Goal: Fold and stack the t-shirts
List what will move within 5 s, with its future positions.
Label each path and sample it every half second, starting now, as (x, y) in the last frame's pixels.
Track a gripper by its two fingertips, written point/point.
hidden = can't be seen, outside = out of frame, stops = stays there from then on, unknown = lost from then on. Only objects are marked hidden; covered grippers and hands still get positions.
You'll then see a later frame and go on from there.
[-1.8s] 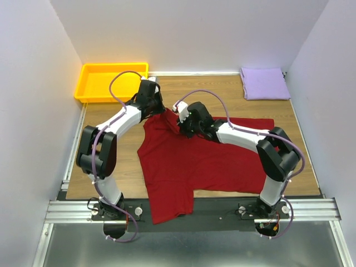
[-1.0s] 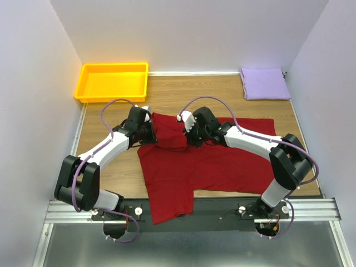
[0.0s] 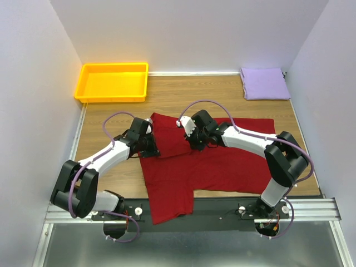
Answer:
red t-shirt: (204, 160) (204, 160) (204, 160) (203, 159) (201, 155) (204, 146) (204, 146) (204, 146) (204, 146) (204, 144) (203, 136)
robot's left gripper: (160, 154)/(160, 154) (156, 148)/(163, 146) (154, 131)/(158, 130) (159, 120)/(159, 120) (151, 115)/(151, 115) (150, 110)/(150, 110) (139, 109)/(147, 106) (143, 144)/(147, 143) (159, 107)/(159, 107) (158, 111)/(158, 111) (155, 101)/(155, 101)
robot's right gripper: (191, 148)/(191, 148) (189, 150)/(193, 143) (205, 130)/(214, 125) (254, 116)/(264, 120) (261, 118)/(269, 124) (261, 108)/(268, 114) (259, 107)/(267, 113) (240, 124)/(249, 129) (240, 109)/(245, 112) (237, 111)/(241, 113) (235, 102)/(240, 105)

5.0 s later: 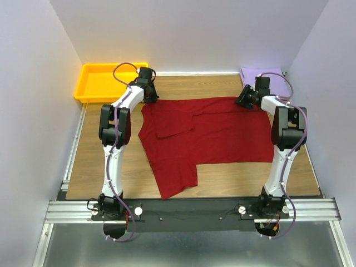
red t-shirt: (203, 136) (203, 136) (203, 136) (203, 136) (203, 136) (203, 136) (203, 136) (203, 136) (203, 136) (203, 135) (203, 128)
robot's left gripper: (155, 101)/(155, 101) (144, 108)/(151, 106) (146, 158)/(154, 157) (148, 161)/(154, 160) (153, 159)/(153, 159) (155, 158)/(155, 158) (155, 158)/(155, 158) (155, 158)/(155, 158) (155, 158)/(155, 158) (150, 155)/(150, 155) (149, 133)/(149, 133)
robot's right gripper: (235, 102)/(240, 105) (242, 100)/(251, 104) (246, 135)/(256, 139) (246, 138)/(255, 142) (250, 145)/(261, 151) (269, 158)/(277, 166) (273, 158)/(280, 166) (274, 156)/(279, 163) (275, 159)/(276, 160) (279, 150)/(279, 150) (273, 133)/(273, 133)

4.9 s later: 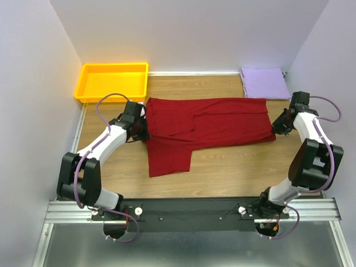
red t-shirt: (203, 129) (203, 125) (204, 123) (204, 123) (204, 123) (204, 123) (204, 123) (204, 122) (206, 120) stops
robot's left gripper: (149, 137)/(149, 137) (150, 127)/(150, 127) (150, 130)/(150, 130) (138, 128)/(149, 126) (153, 146)/(161, 145) (156, 157)/(164, 157) (161, 157)/(161, 157) (163, 133)/(163, 133) (159, 107)/(159, 107) (159, 101)/(159, 101) (156, 96)/(162, 96)
robot's right gripper: (273, 132)/(273, 132) (276, 128)/(276, 128) (273, 128)/(273, 128) (267, 119)/(275, 124) (206, 128)/(214, 129) (188, 149)/(195, 150) (190, 153)/(190, 153) (189, 136)/(189, 136) (191, 113)/(191, 113) (192, 108)/(192, 108) (191, 105)/(194, 106)

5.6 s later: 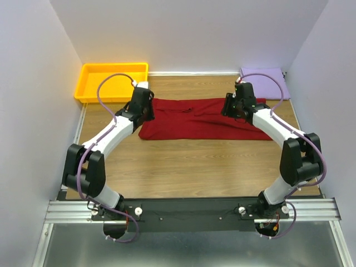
red t-shirt: (206, 120) (206, 120) (206, 120) (205, 120) (204, 121) (204, 125) (204, 125) (204, 125) (204, 125) (203, 129) (200, 146)
robot's left gripper: (147, 114)/(151, 114) (147, 135)/(149, 135) (146, 136)/(148, 136) (144, 138)/(146, 138) (142, 138)/(144, 138) (139, 145)/(143, 145) (138, 126)/(143, 125) (120, 126)/(127, 124) (120, 125)/(127, 123) (119, 124)/(126, 122) (116, 122)/(123, 120)
robot's right gripper: (221, 112)/(228, 114) (221, 128)/(227, 129) (227, 119)/(233, 121) (247, 107)/(253, 110) (263, 131)/(267, 135) (272, 132)/(275, 138) (223, 113)/(228, 115) (206, 126)/(212, 125) (235, 132)/(241, 133) (240, 138)/(247, 140) (222, 173)/(230, 174)

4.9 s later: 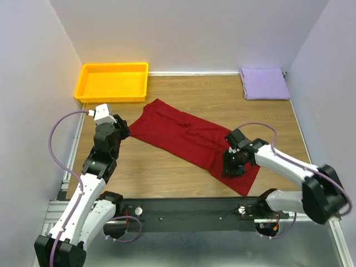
red t-shirt: (200, 146) (200, 147) (200, 145) (209, 131) (211, 128) (211, 127) (207, 129) (195, 132) stops
robot's left gripper: (117, 123)/(124, 121) (108, 124)/(121, 119) (103, 125)/(117, 118) (105, 126)/(119, 119) (106, 126)/(120, 120) (105, 125)/(120, 118) (106, 124)/(121, 118) (111, 124)/(126, 119) (140, 131)/(154, 130) (158, 159)/(170, 159) (162, 168)/(174, 169)
robot's right gripper: (223, 176)/(230, 177) (185, 138)/(192, 138) (156, 133)/(162, 132) (180, 100)/(186, 100) (185, 99)/(191, 100) (205, 147)/(210, 147) (197, 164)/(202, 164) (165, 164)/(170, 163) (206, 155)/(214, 155) (223, 175)/(232, 175) (224, 181)/(230, 181)

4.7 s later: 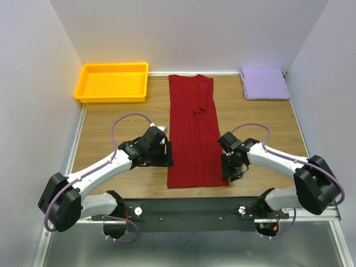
red t-shirt: (195, 132) (195, 132) (195, 132) (195, 133) (195, 130) (193, 121) (192, 113) (192, 112) stops
robot's left gripper: (161, 164)/(173, 164) (163, 175)/(175, 177) (166, 180)/(173, 181) (170, 182)/(173, 183) (171, 187)/(171, 187) (176, 141)/(176, 141) (168, 119)/(168, 119) (171, 113)/(171, 113) (167, 115)/(173, 115) (182, 126)/(182, 126) (180, 138)/(180, 138)
robot's right gripper: (224, 180)/(231, 180) (224, 181)/(226, 181) (224, 181)/(224, 181) (224, 181)/(224, 181) (222, 182)/(222, 182) (221, 138)/(221, 138) (218, 116)/(218, 116) (219, 117)/(219, 117) (216, 115)/(220, 115) (204, 116)/(207, 116) (200, 123)/(202, 123)

